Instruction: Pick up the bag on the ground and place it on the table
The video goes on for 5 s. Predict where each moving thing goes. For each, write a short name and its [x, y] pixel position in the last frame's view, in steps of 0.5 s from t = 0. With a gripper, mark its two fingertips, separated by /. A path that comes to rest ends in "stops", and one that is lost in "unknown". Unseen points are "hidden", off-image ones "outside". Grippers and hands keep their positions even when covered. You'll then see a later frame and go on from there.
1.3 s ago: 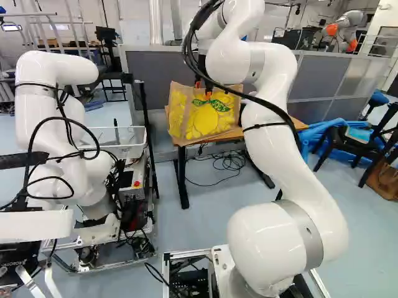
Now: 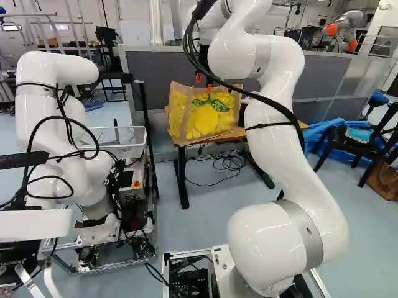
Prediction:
robot's right gripper: [199, 84]/[207, 94] [199, 84]/[207, 94] [199, 84]/[207, 94] [199, 84]/[207, 94] [199, 84]/[207, 94] [199, 84]/[207, 94] [199, 84]/[207, 94] [199, 84]/[207, 94] [198, 85]/[208, 96] [198, 86]/[209, 98] [197, 88]/[211, 102]

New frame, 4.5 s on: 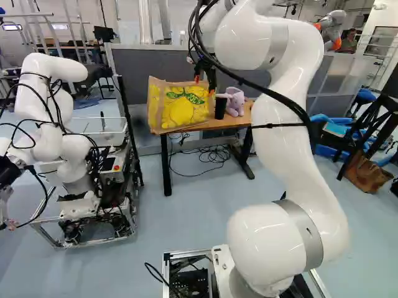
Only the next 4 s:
robot's right gripper: [198, 86]/[209, 98] [197, 88]/[211, 102] [197, 92]/[213, 106] [198, 99]/[217, 112] [200, 108]/[221, 118] [202, 117]/[225, 123] [204, 125]/[229, 128] [205, 131]/[232, 132] [206, 134]/[233, 134]

